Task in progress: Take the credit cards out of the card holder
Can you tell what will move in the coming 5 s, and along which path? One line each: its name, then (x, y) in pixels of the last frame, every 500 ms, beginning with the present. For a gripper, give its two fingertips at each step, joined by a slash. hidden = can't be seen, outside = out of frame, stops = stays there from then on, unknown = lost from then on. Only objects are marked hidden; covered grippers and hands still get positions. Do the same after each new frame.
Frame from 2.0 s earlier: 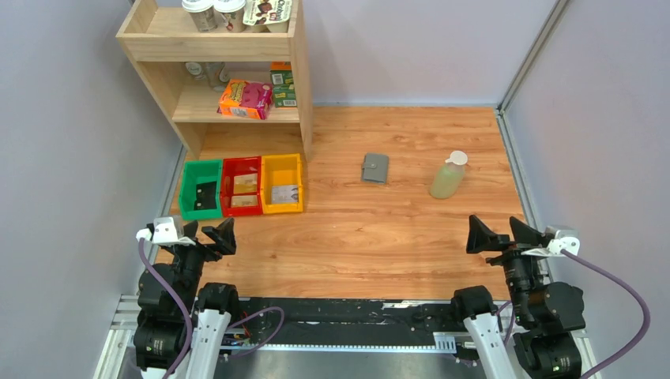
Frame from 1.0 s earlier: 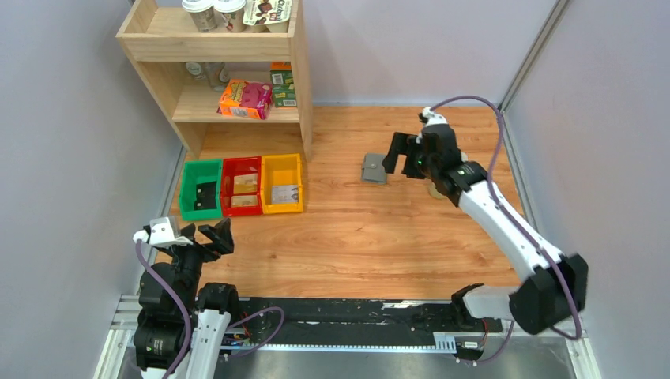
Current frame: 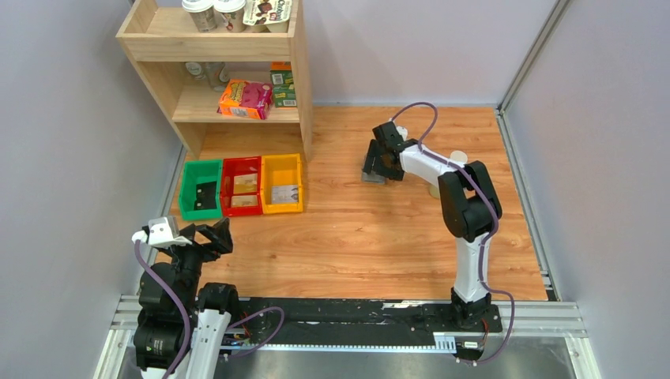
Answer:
grey card holder: (375, 169) (373, 169) (368, 222) (367, 251) (367, 251) (367, 251) (365, 251) (364, 250) stops
robot's left gripper: (196, 223)/(225, 216) (204, 220)/(233, 216) (251, 210)/(271, 208) (298, 233)/(317, 235) (323, 244)/(342, 244) (338, 247)/(354, 245) (350, 250)/(366, 247) (350, 249)/(360, 247) (341, 246)/(354, 246) (351, 242)/(360, 246) (349, 245)/(359, 251)
robot's right gripper: (371, 171)/(391, 176) (376, 175)/(380, 176) (374, 220)/(377, 221) (377, 240)/(394, 242) (382, 249)/(394, 251) (374, 250)/(384, 252) (368, 251)/(377, 252) (366, 250)/(373, 251) (365, 249)/(365, 249) stops

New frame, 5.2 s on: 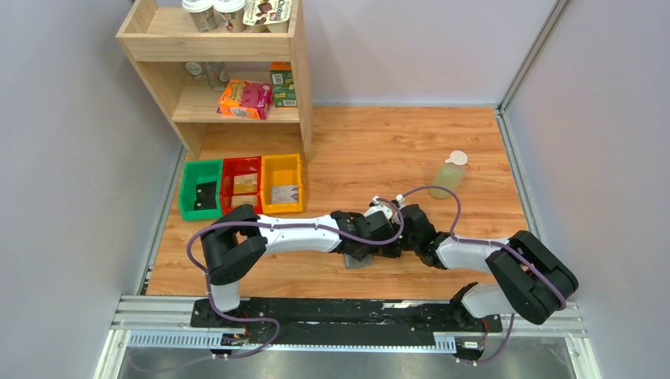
grey card holder: (359, 249) (359, 249) (357, 250) (349, 252) (341, 253) (335, 254) (335, 254) (335, 254) (336, 254) stops
robot's left gripper: (350, 245)/(359, 252) (353, 246)/(360, 252) (356, 249)/(356, 249) (338, 245)/(338, 245) (317, 250)/(317, 250) (309, 252)/(309, 252) (300, 255)/(309, 251) (301, 254)/(319, 249) (307, 258)/(307, 258) stops
robot's right gripper: (363, 250)/(364, 250) (363, 250)/(364, 250) (363, 250)/(363, 250) (360, 250)/(361, 250) (356, 244)/(373, 247) (336, 259)/(346, 256) (339, 254)/(350, 251) (341, 253)/(353, 249) (336, 254)/(359, 246) (324, 256)/(352, 243) (336, 243)/(363, 234)

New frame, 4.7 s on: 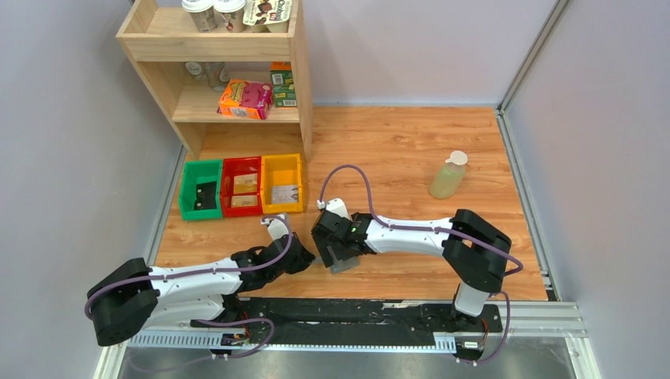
grey card holder: (340, 252) (340, 250) (340, 248) (341, 246) (339, 242) (342, 240) stops
robot's left gripper: (313, 255)/(313, 255) (311, 255)/(311, 255) (314, 253)/(314, 253) (314, 252)/(314, 252) (314, 252)/(314, 252) (319, 249)/(319, 249) (340, 224)/(340, 224) (312, 249)/(312, 249) stops
robot's right gripper: (331, 257)/(359, 244) (344, 238)/(369, 231) (344, 248)/(369, 239) (345, 240)/(371, 232) (359, 237)/(384, 233) (370, 230)/(395, 227) (367, 220)/(395, 218) (355, 233)/(376, 231) (346, 230)/(363, 228) stops

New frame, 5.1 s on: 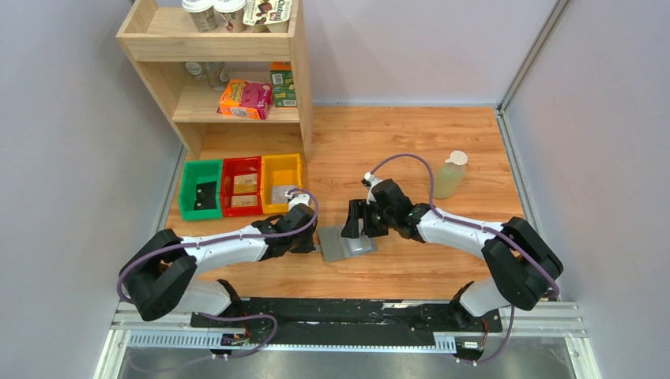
robot's left gripper: (312, 244)/(312, 244) (316, 244)/(316, 244) (308, 242)/(308, 242) (296, 239)/(308, 237) (325, 226)/(328, 226) (318, 252)/(318, 252) (324, 250)/(324, 250) (325, 250)/(325, 250) (325, 250)/(325, 250) (324, 250)/(324, 250) (321, 238)/(321, 238)
robot's right gripper: (342, 234)/(361, 232) (329, 237)/(346, 235) (314, 247)/(331, 244) (327, 229)/(349, 223) (335, 235)/(355, 232) (334, 238)/(353, 236) (325, 240)/(342, 238) (322, 235)/(341, 232) (337, 227)/(347, 225) (332, 244)/(337, 243) (325, 244)/(332, 242)

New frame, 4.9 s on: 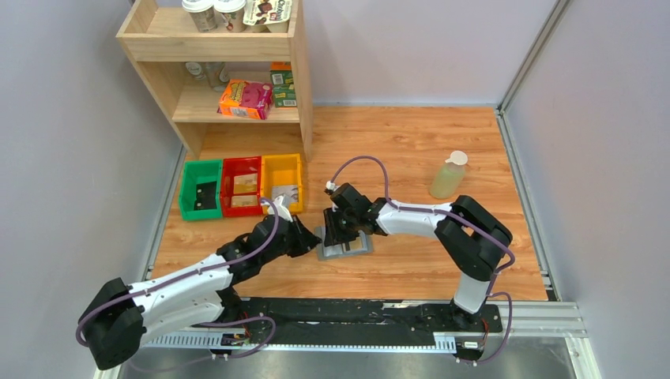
robot's left gripper: (320, 239)/(320, 239) (326, 236)/(326, 236) (340, 232)/(340, 232) (339, 236)/(343, 235) (340, 237)/(344, 235) (345, 237)/(348, 236) (345, 237)/(345, 237) (346, 236)/(346, 236) (345, 236)/(345, 236) (342, 238)/(342, 238) (338, 240)/(339, 239)
robot's right gripper: (326, 244)/(332, 242) (330, 235)/(340, 232) (353, 225)/(364, 223) (348, 229)/(355, 228) (351, 233)/(357, 232) (350, 232)/(356, 231) (348, 231)/(354, 231) (348, 229)/(354, 230) (357, 231)/(362, 231) (358, 231)/(358, 231) (356, 231)/(356, 231)

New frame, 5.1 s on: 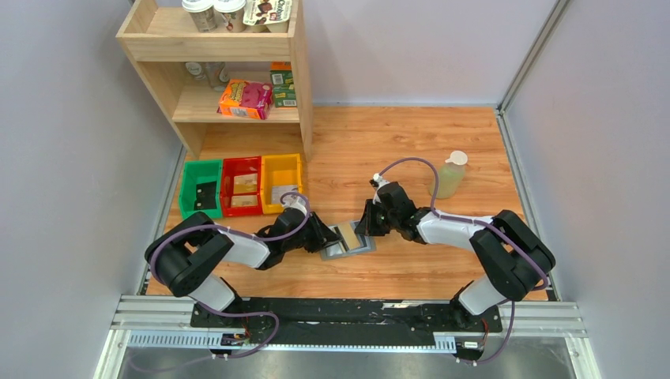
gold credit card with black stripe: (349, 237) (346, 237) (341, 239) (341, 239) (341, 237) (328, 233) (321, 225) (321, 219) (320, 216) (328, 212) (343, 206)
robot's left gripper: (338, 239)/(341, 237) (338, 239)/(338, 239) (333, 239)/(333, 239) (333, 240)/(336, 238) (333, 237)/(333, 237) (321, 231)/(321, 231) (313, 226)/(313, 226) (317, 217)/(317, 217) (320, 216)/(320, 216) (316, 215)/(320, 212) (306, 207)/(319, 206)
robot's right gripper: (356, 231)/(356, 231) (356, 230)/(356, 230) (356, 230)/(356, 230) (356, 230)/(356, 230) (356, 230)/(357, 230) (357, 230)/(357, 230) (352, 229)/(373, 223) (332, 246)/(351, 221) (325, 238)/(338, 221) (327, 224)/(328, 223) (348, 212)/(348, 212)

